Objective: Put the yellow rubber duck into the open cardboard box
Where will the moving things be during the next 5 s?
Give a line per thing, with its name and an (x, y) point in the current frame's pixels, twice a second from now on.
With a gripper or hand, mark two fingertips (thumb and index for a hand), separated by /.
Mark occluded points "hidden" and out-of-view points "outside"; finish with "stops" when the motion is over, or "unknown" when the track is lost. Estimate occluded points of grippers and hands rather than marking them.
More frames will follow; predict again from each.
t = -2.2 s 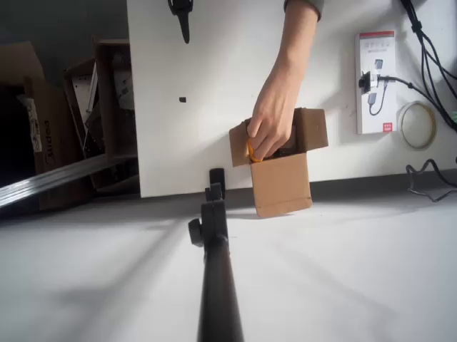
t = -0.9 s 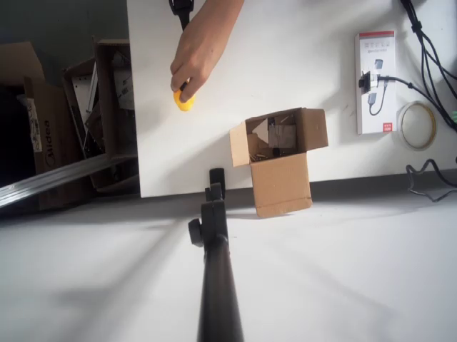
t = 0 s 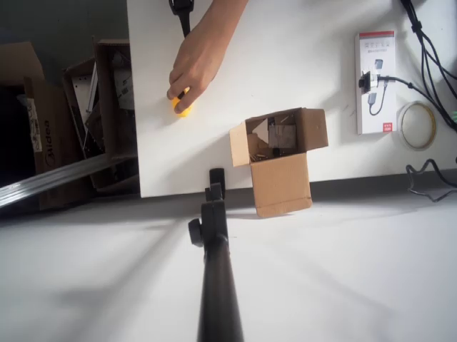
human hand: (169, 98)/(177, 112) (250, 13)/(263, 14) outside outside outside outside outside outside outside outside outside

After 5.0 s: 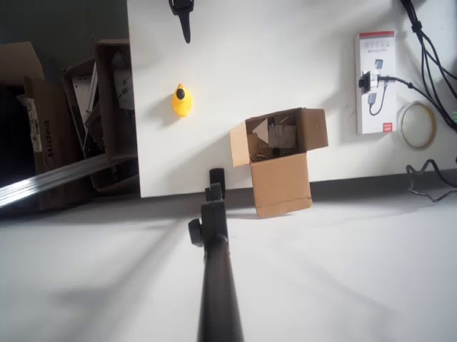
black robot gripper: (188, 43)/(188, 41) (190, 42)/(190, 41) (193, 42)/(193, 41) (192, 42)/(192, 41) (190, 43)/(190, 41) (187, 42)/(187, 41) (180, 44)/(180, 42) (185, 65)/(185, 63) (189, 89)/(188, 84) (185, 102)/(183, 88) (183, 104)/(181, 89)

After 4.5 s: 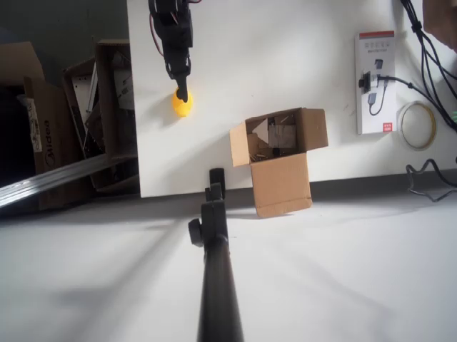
yellow rubber duck: (182, 101) (183, 101) (183, 99) (183, 97) (181, 93) (202, 85) (227, 92) (253, 102) (272, 107) (275, 113) (275, 119)
black robot gripper: (185, 102)/(183, 88) (183, 104)/(181, 89) (182, 104)/(181, 90) (183, 100)/(181, 92) (181, 96)/(180, 88) (203, 86)/(200, 79) (229, 93)/(225, 85) (255, 102)/(250, 94) (273, 107)/(267, 100) (276, 113)/(271, 105) (277, 119)/(271, 111)

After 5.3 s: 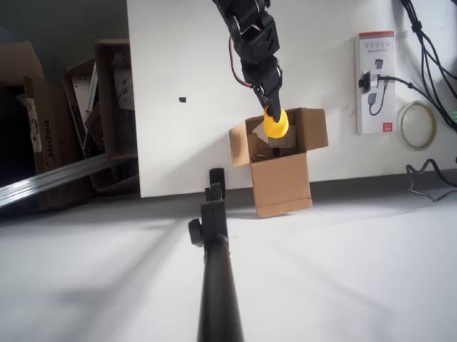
yellow rubber duck: (276, 123) (272, 126) (262, 141) (257, 144) stops
black robot gripper: (277, 122)/(272, 115) (273, 126)/(268, 118) (273, 126)/(265, 116) (258, 114)/(256, 111) (233, 93)/(233, 91) (201, 57)/(201, 55) (169, 21)/(169, 20) (170, 29)/(170, 27) (175, 37)/(175, 36) (179, 40)/(179, 39) (181, 41)/(181, 40)

